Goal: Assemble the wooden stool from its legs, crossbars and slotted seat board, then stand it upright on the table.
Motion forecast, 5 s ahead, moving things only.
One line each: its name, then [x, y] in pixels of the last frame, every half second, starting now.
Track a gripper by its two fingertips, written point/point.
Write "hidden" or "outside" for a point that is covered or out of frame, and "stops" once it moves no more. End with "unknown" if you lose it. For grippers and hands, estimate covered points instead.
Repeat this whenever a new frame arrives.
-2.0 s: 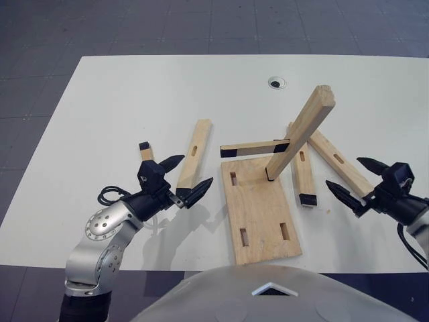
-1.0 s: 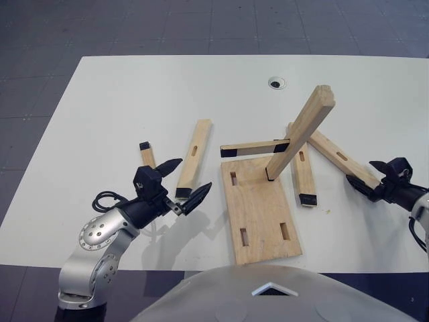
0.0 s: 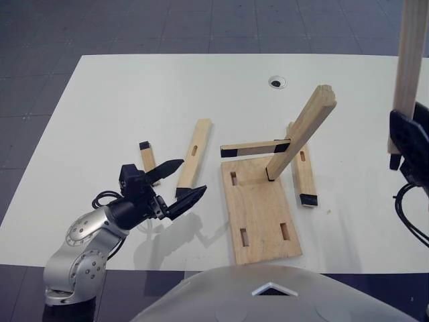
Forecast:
wooden stool leg: [406, 74] [276, 161] [220, 178] [204, 176] [188, 175] [178, 172] [176, 168] [170, 164] [171, 157] [181, 152] [187, 152]
left gripper: [184, 160]/[206, 186] [198, 160]/[212, 199] [213, 173]/[237, 211] [220, 174]/[236, 206] [227, 176]/[234, 201] [230, 176]/[233, 198] [225, 173]/[230, 194] [215, 164]/[222, 183] [212, 153]/[221, 172] [216, 147]/[225, 164] [219, 147]/[227, 163]
right gripper: [391, 111]/[416, 102] [298, 213]/[307, 184] [251, 215]/[258, 189] [238, 218]/[245, 191] [224, 220]/[232, 193] [215, 221]/[224, 195] [223, 222]/[231, 191] [243, 222]/[249, 179] [259, 232]/[263, 183] [265, 239]/[268, 192] [265, 239]/[269, 193]

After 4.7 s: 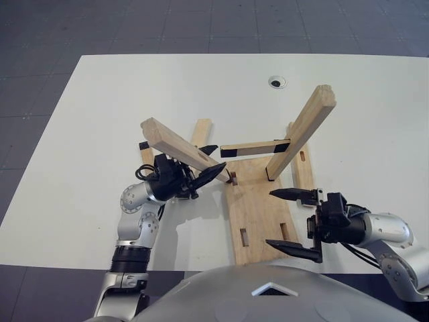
wooden stool leg: [186, 152] [187, 152] [188, 153] [188, 154] [198, 149] [204, 145] [198, 145] [201, 152] [204, 152] stops
wooden stool leg: [300, 133] [300, 133] [300, 133] [300, 133] [300, 130] [295, 124] [291, 126] [295, 139] [298, 139] stops
wooden crossbar with black ends: [255, 148] [255, 148] [255, 148] [255, 148] [255, 147] [252, 142] [247, 145] [249, 157] [252, 156] stops
left gripper: [219, 146]/[227, 162] [219, 147]/[227, 164] [220, 148]/[228, 165] [221, 149]/[229, 167] [225, 149]/[235, 168] [226, 147]/[239, 165] [221, 148]/[233, 166] [224, 156]/[235, 176] [227, 156]/[238, 176] stops
right gripper: [265, 240]/[269, 193] [265, 239]/[269, 192] [265, 238]/[269, 191] [265, 237]/[269, 190] [264, 236]/[267, 189] [260, 236]/[265, 189] [259, 237]/[264, 190] [258, 237]/[263, 189] [247, 226]/[257, 182] [228, 171]/[244, 151] [247, 115]/[255, 112]

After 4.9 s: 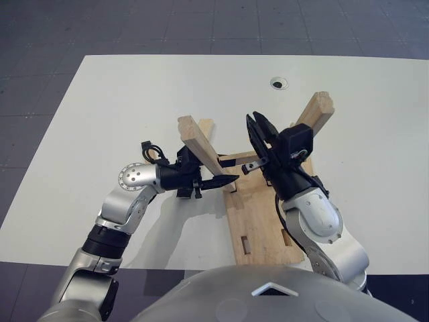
wooden stool leg: [206, 153] [208, 153] [211, 152] [224, 150] [227, 150] [228, 150] [230, 148] [231, 146] [230, 145] [228, 143] [228, 142]
wooden stool leg: [300, 138] [303, 137] [305, 135] [316, 133] [319, 134] [321, 134] [322, 134] [323, 133] [322, 131] [318, 127] [317, 126]
wooden crossbar with black ends: [254, 156] [256, 156] [258, 155] [269, 153] [271, 154] [273, 154] [275, 152] [277, 151] [276, 148] [273, 145] [273, 145]
slotted wooden seat board: [261, 215] [264, 214] [267, 213] [276, 211] [278, 211] [279, 211] [279, 210] [279, 209] [278, 206] stops
left gripper: [228, 156]/[239, 176] [230, 156]/[242, 175] [233, 155]/[244, 175] [243, 153]/[255, 172] [245, 153]/[257, 172] [247, 153]/[258, 172] [249, 152]/[260, 172] [250, 150]/[261, 171] [246, 157]/[255, 178] [235, 177]/[239, 200] [215, 168]/[228, 197]
right gripper: [247, 114]/[254, 111] [250, 119]/[257, 116] [254, 123]/[261, 121] [253, 107]/[260, 104] [263, 125]/[269, 123] [254, 120]/[261, 118] [272, 173]/[276, 169] [285, 219]/[287, 213] [279, 226]/[281, 220] [272, 226]/[273, 220] [281, 211]/[283, 204]

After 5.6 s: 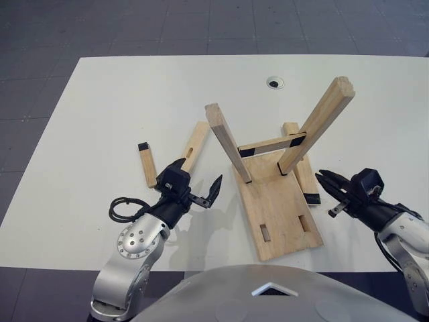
wooden stool leg: [228, 142] [224, 140] [214, 112] [205, 75] [205, 75] [204, 75] [204, 74] [204, 74] [201, 83] [219, 90] [230, 105]
wooden stool leg: [317, 126] [315, 128] [292, 128] [263, 124] [263, 122] [263, 120] [263, 120] [263, 120] [268, 127] [291, 132] [310, 137]
wooden crossbar with black ends: [273, 145] [270, 145] [251, 131] [230, 110] [230, 109] [229, 108] [229, 107] [229, 107] [231, 116] [251, 123] [267, 133]
slotted wooden seat board: [276, 204] [272, 206] [239, 191] [200, 164] [199, 164] [199, 163] [198, 163] [198, 163] [202, 173] [220, 181] [240, 193]
wooden stool leg: [186, 158] [187, 157] [189, 155] hidden hidden hidden hidden hidden [160, 171] [161, 173] [169, 177]
wooden stool leg: [302, 164] [302, 164] [302, 164] [302, 164] [302, 164] [302, 164] [302, 164] [302, 164] [302, 164] [310, 161] [315, 159]
left gripper: [186, 158]/[222, 174] [179, 143]/[221, 155] [174, 129]/[219, 139] [177, 126]/[222, 135] [173, 124]/[218, 134] [168, 123]/[215, 132] [168, 124]/[214, 132] [168, 125]/[214, 133] [163, 126]/[209, 134] [157, 125]/[203, 133] [155, 125]/[201, 133]
right gripper: [315, 173]/[319, 170] [313, 153]/[332, 142] [277, 157]/[303, 142] [252, 163]/[277, 147] [243, 163]/[268, 144] [234, 163]/[259, 142] [227, 161]/[251, 142] [220, 159]/[244, 142] [228, 164]/[244, 151] [248, 168]/[260, 156] [266, 175]/[277, 161]

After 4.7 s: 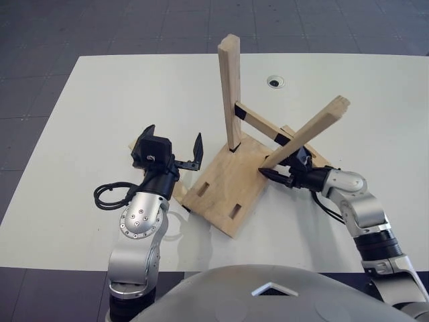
wooden stool leg: [231, 92] [230, 114] [220, 125] [216, 128] [216, 125] [216, 125] [216, 125] [213, 126] [208, 127] stops
wooden stool leg: [305, 134] [314, 139] [309, 139] [306, 134] [304, 124] [304, 124] [304, 124] [301, 125] [296, 126] stops
wooden crossbar with black ends: [263, 125] [269, 138] [263, 144] [260, 143] [259, 137] [259, 137] [259, 137] [256, 137] [251, 138] stops
slotted wooden seat board: [231, 184] [245, 200] [249, 207] [254, 206] [259, 199] [259, 199] [259, 199] [257, 200] [252, 201] stops
wooden stool leg: [162, 175] [174, 178] stops
left gripper: [154, 124]/[200, 132] [156, 125]/[202, 133] [158, 128]/[203, 136] [157, 128]/[202, 137] [154, 126]/[199, 135] [150, 115]/[194, 119] [138, 116]/[182, 115] [130, 122]/[174, 119] [131, 128]/[175, 125] [130, 142]/[174, 138] [125, 166]/[170, 160]
right gripper: [258, 169]/[271, 157] [271, 180]/[281, 164] [270, 184]/[277, 164] [281, 183]/[290, 157] [300, 179]/[315, 144] [302, 155]/[335, 136] [324, 121]/[371, 118] [336, 119]/[384, 115] [325, 127]/[371, 117] [321, 131]/[365, 118] [326, 130]/[371, 117]

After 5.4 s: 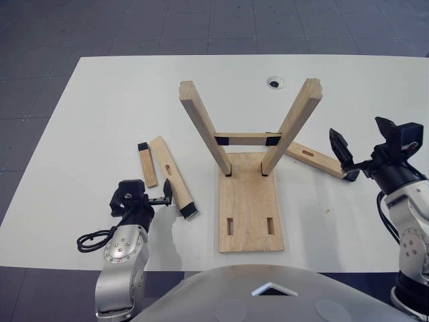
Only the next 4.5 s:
wooden crossbar with black tip: [148, 164] [148, 164] [148, 164] [148, 164] [148, 164] [144, 161] [130, 143] [115, 124] [99, 116] [91, 113]
left gripper: [121, 185]/[167, 178] [121, 183]/[166, 176] [120, 181]/[164, 174] [121, 179]/[164, 171] [127, 177]/[166, 168] [134, 169]/[157, 165] [122, 153]/[141, 150] [110, 136]/[126, 135] [95, 132]/[113, 130] [90, 130]/[107, 126]
right gripper: [330, 128]/[375, 117] [329, 130]/[373, 119] [327, 132]/[371, 121] [327, 134]/[370, 123] [327, 132]/[372, 121] [329, 132]/[372, 121] [333, 135]/[364, 116] [337, 139]/[356, 112] [313, 169]/[331, 136] [311, 171]/[328, 144]

